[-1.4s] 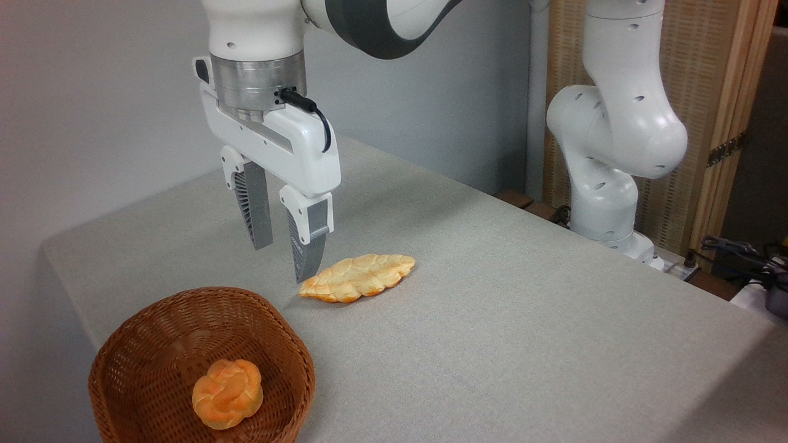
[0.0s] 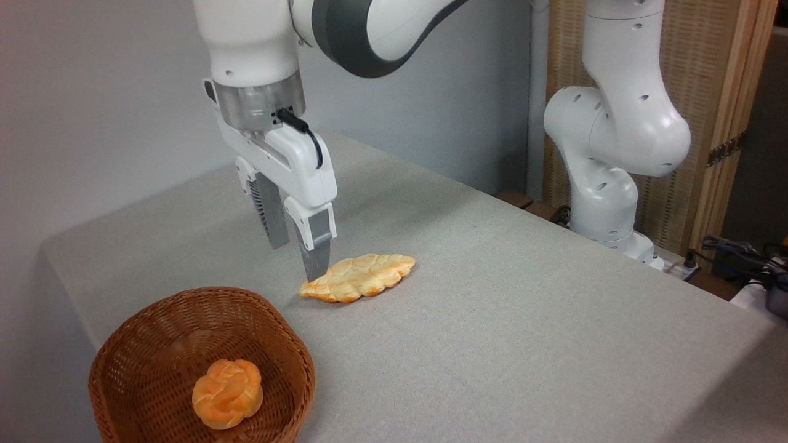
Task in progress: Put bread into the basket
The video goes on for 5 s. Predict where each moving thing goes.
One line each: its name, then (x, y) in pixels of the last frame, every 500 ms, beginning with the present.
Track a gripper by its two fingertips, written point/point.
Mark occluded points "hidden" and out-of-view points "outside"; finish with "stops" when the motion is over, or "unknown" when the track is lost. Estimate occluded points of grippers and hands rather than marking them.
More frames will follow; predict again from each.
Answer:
long braided bread: (358, 278) (358, 278) (358, 278) (340, 274) (309, 266) (278, 259) (247, 281) (215, 324) (198, 352) stops
robot gripper: (280, 247)/(315, 279) (330, 253)/(353, 285) (350, 261)/(366, 293) (332, 260)/(346, 291) (302, 253)/(315, 282) (272, 246)/(283, 273) (234, 251)/(251, 282) (190, 263)/(219, 302) (195, 271)/(229, 310) (256, 260)/(291, 290) (277, 244)/(316, 269)

